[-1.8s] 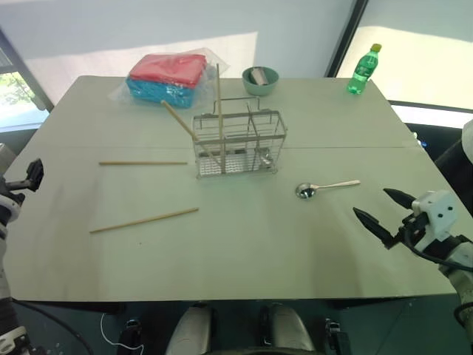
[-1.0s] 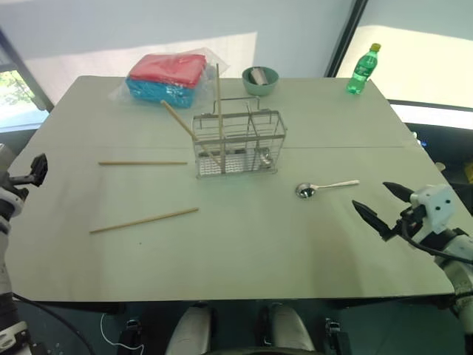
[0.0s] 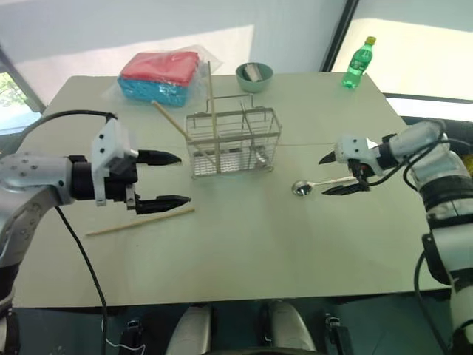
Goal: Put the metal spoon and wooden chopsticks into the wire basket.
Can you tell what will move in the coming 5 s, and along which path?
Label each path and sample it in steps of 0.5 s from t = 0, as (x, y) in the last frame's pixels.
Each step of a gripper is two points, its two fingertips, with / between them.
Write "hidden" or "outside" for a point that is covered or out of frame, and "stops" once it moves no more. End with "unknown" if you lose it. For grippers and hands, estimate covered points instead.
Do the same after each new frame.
metal spoon: (320, 185) (320, 185) (319, 182) (323, 142) (297, 102) (260, 95) (269, 124) (269, 124) (273, 125) stops
wooden chopstick: (139, 223) (139, 223) (139, 223) (139, 223) (139, 223) (139, 223) (139, 223) (139, 223) (142, 222) (144, 218) (132, 203)
left gripper: (182, 160)/(191, 199) (188, 167)/(197, 207) (188, 160)/(199, 200) (177, 142)/(190, 181) (172, 127)/(187, 165) (171, 119)/(188, 158) (168, 118)/(185, 157) (157, 166)/(163, 199) (170, 184)/(172, 214) (181, 202)/(179, 222) (167, 193)/(169, 196)
right gripper: (318, 163)/(321, 193) (308, 169)/(309, 196) (310, 180)/(311, 184) (314, 138)/(314, 143) (290, 96)/(288, 101) (258, 74)/(245, 84) (282, 72)/(253, 89) (310, 105)/(299, 147) (312, 142)/(300, 181) (314, 171)/(301, 207) (312, 170)/(299, 207)

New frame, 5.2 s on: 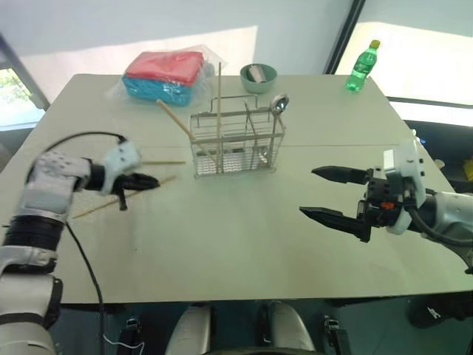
wooden chopstick: (124, 197) (137, 78) (156, 33) (208, 53) (210, 88) (208, 114) (211, 118) stops
wooden chopstick: (189, 133) (193, 133) (193, 133) (193, 133) (218, 135) (220, 135) (223, 135) stops
left gripper: (159, 182)/(160, 185) (152, 43)/(154, 48) (150, 0)/(154, 0) (209, 4)/(214, 5) (213, 44)/(219, 45) (179, 36)/(203, 55) (158, 109)/(169, 137) (167, 140)/(174, 168) (180, 145)/(189, 173) (181, 145)/(191, 173) (175, 147)/(184, 175)
right gripper: (311, 172)/(299, 208) (311, 167)/(299, 202) (311, 169)/(298, 203) (315, 169)/(299, 199) (319, 159)/(301, 189) (317, 154)/(299, 184) (317, 158)/(299, 186) (324, 162)/(305, 190) (334, 166)/(313, 193) (345, 176)/(321, 200) (355, 177)/(330, 200)

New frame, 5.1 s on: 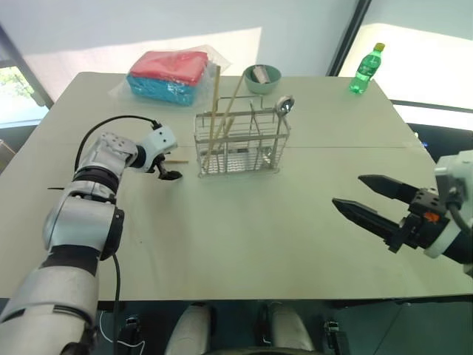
wooden chopstick: (143, 162) (143, 162) (143, 162) (144, 162) (144, 160) (144, 160) (146, 167) (147, 175) (148, 178) stops
left gripper: (173, 147)/(183, 175) (173, 152)/(181, 173) (174, 159)/(179, 169) (174, 159)/(178, 167) (171, 149)/(180, 164) (171, 138)/(180, 154) (168, 145)/(175, 155) (169, 154)/(172, 158) (162, 136)/(164, 139) (152, 111)/(157, 114) (153, 123)/(164, 133)
right gripper: (358, 177)/(332, 200) (363, 176)/(336, 197) (367, 176)/(340, 196) (373, 176)/(344, 196) (375, 176)/(346, 195) (377, 177)/(347, 196) (375, 179)/(346, 201) (372, 182)/(345, 208) (359, 176)/(332, 202) (339, 170)/(315, 195) (333, 169)/(310, 195)

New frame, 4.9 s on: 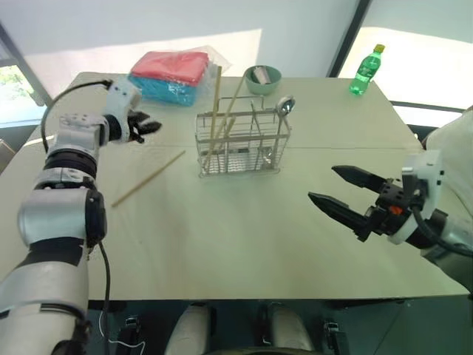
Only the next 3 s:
wooden chopstick: (149, 179) (149, 179) (148, 178) (143, 146) (157, 9) (212, 65) (207, 115)
left gripper: (150, 116)/(162, 125) (165, 152)/(175, 163) (171, 161)/(173, 164) (160, 121)/(163, 123) (144, 0)/(149, 0) (211, 20)/(215, 21) (206, 47)/(240, 49)
right gripper: (331, 167)/(308, 193) (342, 178)/(317, 201) (343, 182)/(318, 207) (337, 172)/(313, 198) (327, 172)/(303, 199) (335, 176)/(309, 199) (334, 168)/(307, 191)

